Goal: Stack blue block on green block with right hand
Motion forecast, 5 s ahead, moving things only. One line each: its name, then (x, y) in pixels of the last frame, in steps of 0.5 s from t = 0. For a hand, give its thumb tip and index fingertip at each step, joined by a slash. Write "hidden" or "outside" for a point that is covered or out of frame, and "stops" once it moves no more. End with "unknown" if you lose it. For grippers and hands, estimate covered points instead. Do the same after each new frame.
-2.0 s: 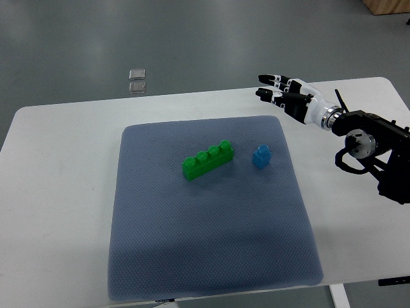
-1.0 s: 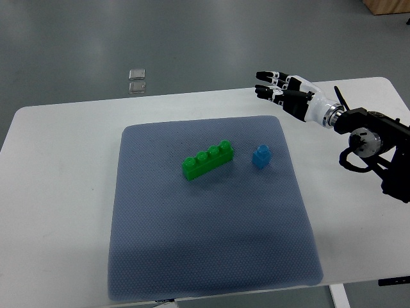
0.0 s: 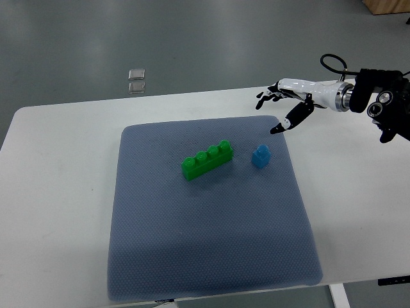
small blue block: (261, 157) (261, 157) (261, 157) (261, 156) (259, 156) (259, 156) (259, 155) (258, 154) (249, 143) (225, 129) (220, 136)
right robot hand: (270, 132)/(256, 108) (274, 153)/(258, 132) (264, 162)/(247, 142) (265, 162)/(249, 145) (263, 159)/(249, 146) (263, 160)/(249, 148) (262, 160)/(249, 150) (260, 159)/(247, 150) (252, 148)/(238, 139) (227, 134)/(213, 125) (223, 142)/(209, 133)

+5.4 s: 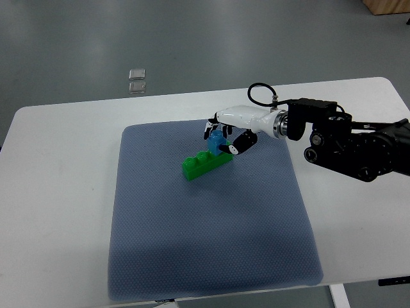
right robot hand: (219, 148)/(205, 139) (218, 149)/(205, 140) (218, 151)/(204, 142) (219, 151)/(205, 143) (217, 153)/(203, 146) (216, 153)/(202, 146) (215, 153)/(201, 145) (217, 158)/(199, 145) (219, 161)/(199, 145) (220, 160)/(200, 144) (220, 151)/(201, 135)

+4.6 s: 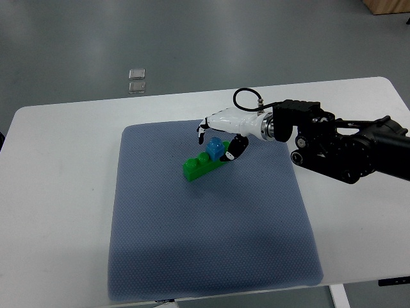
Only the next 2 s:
right robot hand: (220, 159)/(200, 144) (220, 149)/(201, 132) (225, 136)/(211, 119) (233, 120)/(228, 104) (242, 104)/(244, 89)

